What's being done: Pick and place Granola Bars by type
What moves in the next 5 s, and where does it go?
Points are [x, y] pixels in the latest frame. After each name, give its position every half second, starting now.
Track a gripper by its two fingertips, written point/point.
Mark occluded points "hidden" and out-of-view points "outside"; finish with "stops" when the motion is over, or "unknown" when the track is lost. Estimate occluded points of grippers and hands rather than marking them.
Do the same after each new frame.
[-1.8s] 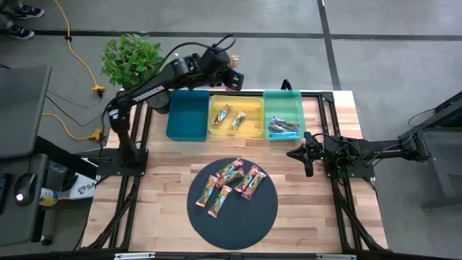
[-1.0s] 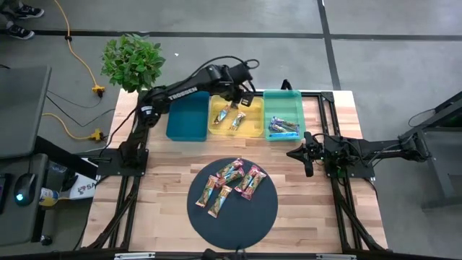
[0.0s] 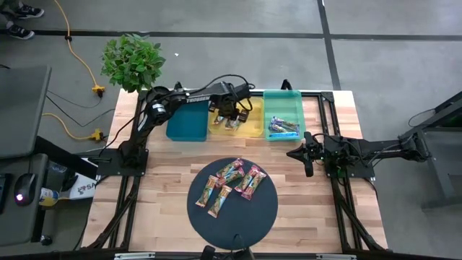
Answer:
robot's left gripper: [229, 117]/[232, 118] [230, 118]/[233, 119] [227, 117]/[236, 120] [232, 100]/[240, 104] [250, 82]/[256, 87] [251, 79]/[251, 87] [225, 92]/[226, 105] [187, 107]/[197, 114] [191, 141]/[202, 147] [186, 156]/[197, 161] [193, 170]/[203, 176]

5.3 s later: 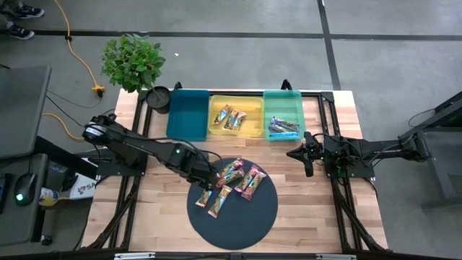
orange granola bar: [207, 191] [207, 191] [207, 191] [208, 191] [209, 191] [210, 191] [219, 188] [238, 183] [249, 171] [239, 141] [240, 112]
robot's left gripper: [196, 176]/[206, 181] [197, 183]/[206, 187] [204, 189]/[213, 192] [205, 187]/[212, 190] [206, 187]/[212, 190] [208, 189]/[212, 191] [220, 186]/[223, 188] [248, 180]/[249, 184] [255, 168]/[256, 173] [241, 137]/[241, 143] [244, 107]/[245, 113]

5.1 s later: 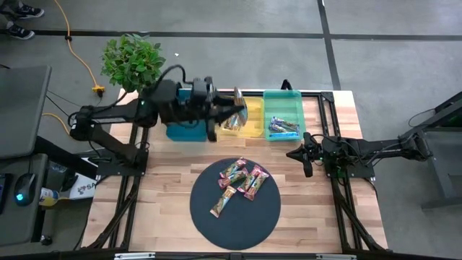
orange granola bar: [240, 106] [239, 90] [238, 73] [242, 76] [247, 91] [247, 101] [247, 111] [247, 119] [249, 120] stops
robot's left gripper: [244, 100]/[245, 105] [239, 70]/[242, 74] [237, 62]/[241, 64] [243, 68]/[247, 69] [246, 88]/[250, 89] [249, 103]/[253, 104] [246, 108]/[249, 108] [245, 116]/[248, 117] [247, 119]/[251, 120] [249, 118]/[254, 120] [254, 109]/[261, 113]

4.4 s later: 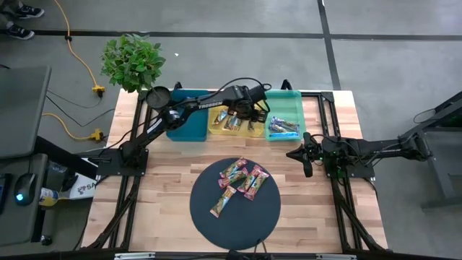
robot's left gripper: [249, 119]/[254, 120] [254, 114]/[261, 116] [253, 89]/[259, 94] [248, 83]/[253, 91] [245, 91]/[248, 102] [219, 114]/[224, 126] [201, 137]/[210, 143] [207, 169]/[216, 174] [215, 186]/[223, 191] [221, 197]/[229, 202] [221, 194]/[228, 200]

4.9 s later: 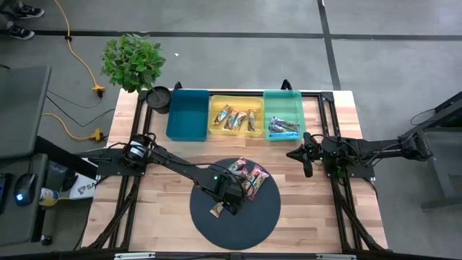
orange granola bar: [223, 201] [223, 201] [223, 201] [223, 201] [236, 190] [250, 180] [254, 165] [245, 144] [245, 122] [244, 86] [241, 69]
robot's left gripper: [221, 194]/[228, 200] [219, 195]/[226, 201] [220, 196]/[226, 202] [221, 198]/[224, 201] [232, 194]/[235, 197] [255, 182]/[258, 187] [248, 151]/[250, 156] [240, 129]/[242, 135] [242, 120]/[245, 126] [243, 85]/[246, 89] [236, 52]/[239, 55]

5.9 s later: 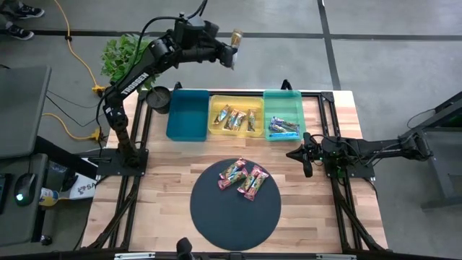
orange granola bar: [235, 48] [228, 62] [229, 83] [231, 99] [234, 109] [236, 117] stops
robot's left gripper: [233, 48]/[236, 49] [226, 56]/[229, 56] [229, 81]/[233, 81] [228, 96]/[232, 96] [228, 109]/[232, 110] [228, 112]/[234, 113] [229, 99]/[237, 101] [228, 93]/[235, 98] [233, 123]/[236, 132] [226, 120]/[228, 131] [215, 132]/[215, 142]

